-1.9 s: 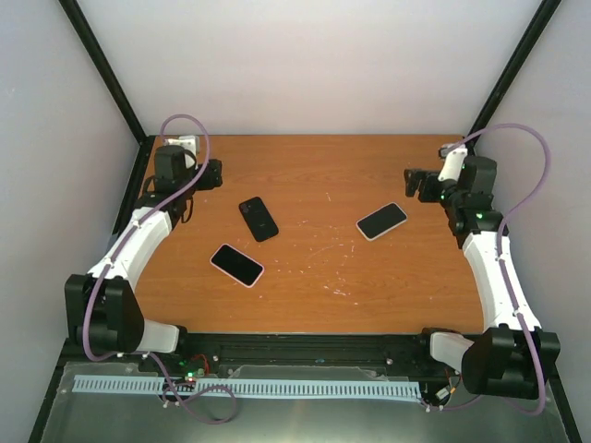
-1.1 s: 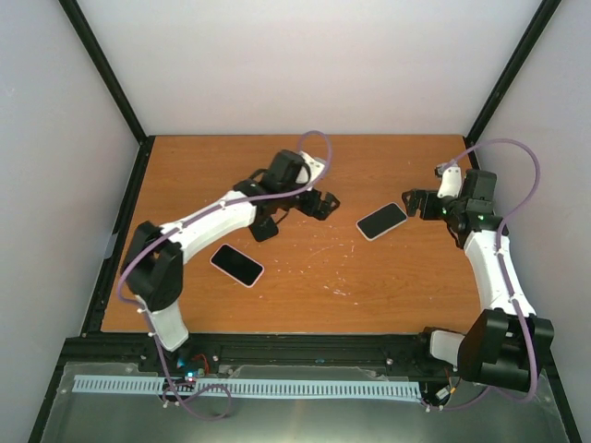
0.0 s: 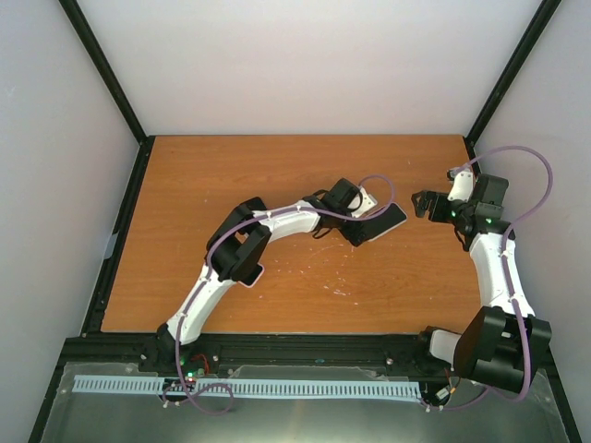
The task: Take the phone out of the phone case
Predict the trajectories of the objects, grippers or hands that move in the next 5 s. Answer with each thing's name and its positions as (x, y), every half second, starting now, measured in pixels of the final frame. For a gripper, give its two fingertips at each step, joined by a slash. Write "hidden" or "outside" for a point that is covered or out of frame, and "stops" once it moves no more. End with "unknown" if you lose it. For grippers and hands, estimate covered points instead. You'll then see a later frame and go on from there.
blue phone with black screen: (381, 221) (381, 221) (381, 221) (372, 226) (337, 253) (330, 258) (330, 253) (352, 212) (354, 188) (356, 187) (359, 186)
white phone case: (381, 221) (381, 221) (381, 221) (372, 226) (337, 253) (330, 258) (330, 253) (352, 212) (354, 188) (356, 187) (359, 186)
robot's left gripper: (354, 218)/(372, 239) (362, 219)/(379, 241) (364, 215)/(382, 237) (355, 224)/(370, 242) (313, 258)/(332, 273) (320, 245)/(343, 263) (321, 243)/(340, 259) (341, 200)/(365, 209) (344, 184)/(367, 184) (350, 183)/(372, 180) (349, 185)/(370, 181)
robot's right gripper: (413, 197)/(445, 201) (414, 197)/(444, 202) (413, 197)/(444, 202) (413, 197)/(443, 202) (410, 199)/(440, 205) (411, 199)/(440, 204) (411, 199)/(440, 204) (410, 199)/(438, 202) (382, 212)/(400, 204) (362, 210)/(374, 203) (363, 206)/(368, 204)

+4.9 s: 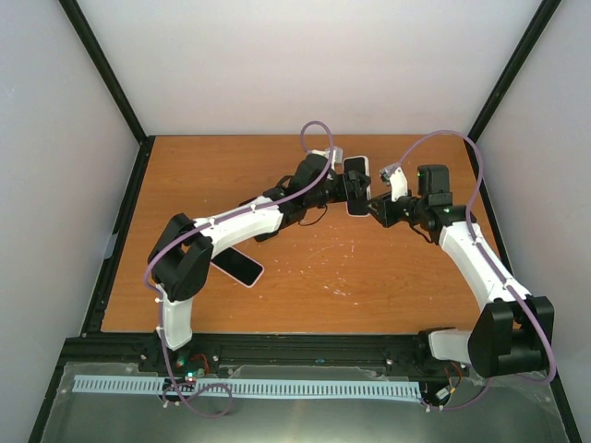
blue phone with black screen: (357, 186) (368, 184) (366, 195) (358, 210) (357, 214) (354, 216) (353, 216) (348, 214) (340, 213) (336, 217) (334, 217)
white phone case: (357, 186) (368, 184) (366, 195) (358, 210) (357, 214) (354, 216) (353, 216) (348, 214) (340, 213) (336, 217) (334, 217)
robot's left gripper: (349, 185)/(370, 181) (348, 185)/(370, 181) (310, 179)/(328, 179) (346, 197)/(347, 204) (353, 203)/(352, 207) (356, 200)/(356, 203) (356, 201)/(355, 205) (352, 200)/(352, 201) (337, 191)/(337, 192) (339, 202)/(338, 203) (342, 200)/(341, 200)
robot's right gripper: (364, 205)/(369, 203) (365, 205)/(366, 205) (377, 216)/(378, 215) (371, 230)/(371, 229) (370, 233)/(370, 232) (366, 235)/(366, 234) (366, 235)/(366, 234) (365, 235)/(366, 234) (367, 247)/(371, 235) (349, 254)/(350, 240) (338, 255)/(338, 243)

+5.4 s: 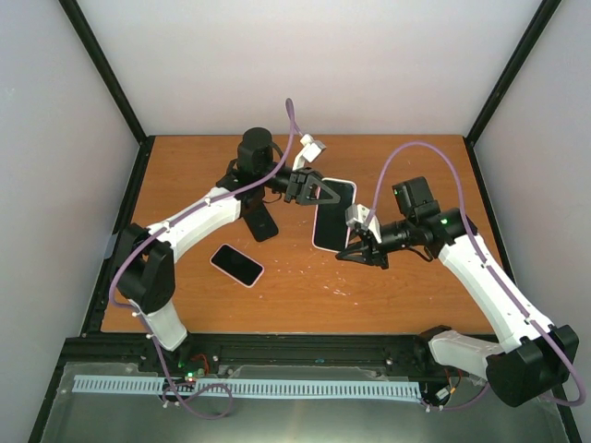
blue phone with black screen: (333, 215) (331, 218) (329, 214) (327, 212) (329, 206) (331, 199) (331, 189) (331, 185) (332, 185) (334, 186) (338, 191)
white phone case: (333, 215) (331, 218) (329, 214) (327, 212) (329, 206) (331, 199) (331, 189) (331, 185) (332, 184) (334, 186) (338, 191)
robot's left gripper: (341, 199)/(340, 200) (339, 203)/(338, 203) (338, 200)/(336, 201) (336, 199)/(335, 200) (339, 193)/(337, 194) (340, 190)/(339, 191) (341, 177)/(340, 178) (340, 173)/(339, 175) (340, 176)/(339, 177) (341, 175)/(340, 177) (346, 181)/(346, 181)
robot's right gripper: (337, 256)/(337, 249) (334, 259)/(334, 253) (331, 255)/(330, 249) (330, 254)/(329, 248) (330, 244)/(330, 238) (332, 241)/(332, 236) (336, 223)/(337, 215) (338, 207)/(341, 199) (334, 198)/(338, 192) (336, 198)/(340, 193) (343, 207)/(344, 206)

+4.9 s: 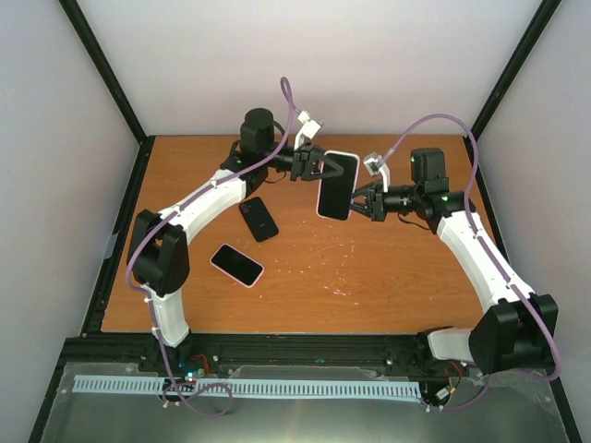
blue phone with black screen: (337, 186) (343, 213) (354, 229) (362, 235) (367, 242) (366, 240) (366, 239) (367, 236) (367, 232) (366, 229) (362, 207)
white phone case: (337, 186) (344, 213) (355, 229) (363, 235) (368, 242) (368, 240) (368, 239) (370, 236) (370, 233) (373, 231) (380, 222)
robot's left gripper: (345, 175)/(344, 176) (332, 209)/(334, 204) (328, 208)/(341, 210) (352, 231)/(365, 243) (357, 245)/(368, 256) (368, 250)/(378, 262) (366, 245)/(376, 255) (360, 239)/(371, 251) (363, 239)/(368, 246) (363, 236)/(364, 238) (349, 212)/(351, 213)
robot's right gripper: (341, 199)/(342, 199) (352, 226)/(353, 225) (363, 240)/(364, 241) (369, 243)/(370, 244) (374, 250)/(375, 251) (374, 251)/(375, 251) (373, 249)/(375, 250) (373, 245)/(374, 246) (372, 241)/(373, 242) (372, 237)/(373, 238) (385, 233)/(386, 233)

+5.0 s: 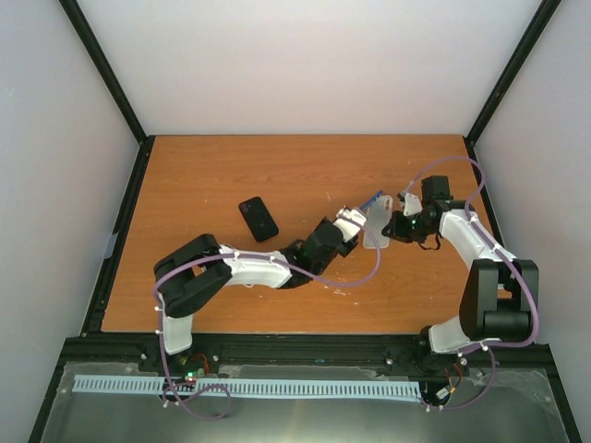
blue phone with black screen: (363, 208) (345, 199) (343, 195) (343, 199) (349, 208) (368, 208) (374, 212) (370, 214) (370, 218) (371, 218) (380, 218)
white phone case: (378, 222) (402, 217) (420, 204) (426, 214) stops
robot's left gripper: (351, 215)/(353, 217) (339, 209)/(341, 210) (334, 206)/(336, 207) (334, 207)/(336, 209) (340, 221)/(342, 222) (367, 220)/(368, 221) (378, 222)/(380, 223) (374, 230)/(385, 238) (322, 209)/(344, 218) (349, 223)/(366, 226) (372, 222)/(386, 223)
robot's right gripper: (383, 233)/(385, 234) (407, 227)/(408, 228) (427, 213)/(428, 213) (432, 219)/(445, 222) (401, 198)/(415, 203) (361, 209)/(375, 214) (368, 216)/(379, 219) (372, 218)/(377, 221) (387, 218)/(391, 221) (391, 213)/(406, 214) (404, 214)/(417, 218)

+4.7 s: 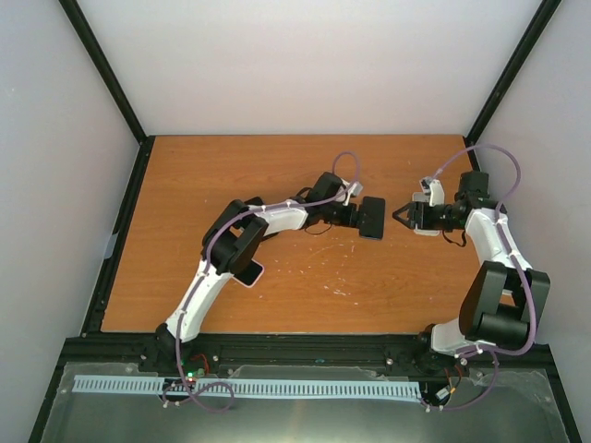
blue phone with black screen: (372, 218) (385, 218) stops
phone in black case: (259, 219) (259, 219) (259, 219) (259, 219) (259, 219) (259, 219) (259, 219) (259, 219) (259, 219) (262, 219) (295, 206)
robot's left gripper: (361, 222)/(376, 223) (376, 224)/(389, 224) (331, 200)/(355, 204) (245, 214)/(275, 208) (240, 213)/(270, 205) (240, 216)/(269, 207) (239, 217)/(266, 208) (244, 219)/(266, 210) (243, 219)/(267, 210) (245, 219)/(267, 210) (283, 193)/(302, 188)
robot's right gripper: (394, 215)/(408, 216) (405, 215)/(417, 218) (407, 212)/(420, 215) (409, 210)/(422, 211) (409, 210)/(423, 211) (408, 211)/(422, 212) (408, 211)/(422, 212) (407, 212)/(421, 213) (406, 213)/(420, 215) (406, 214)/(419, 216) (399, 215)/(414, 214)

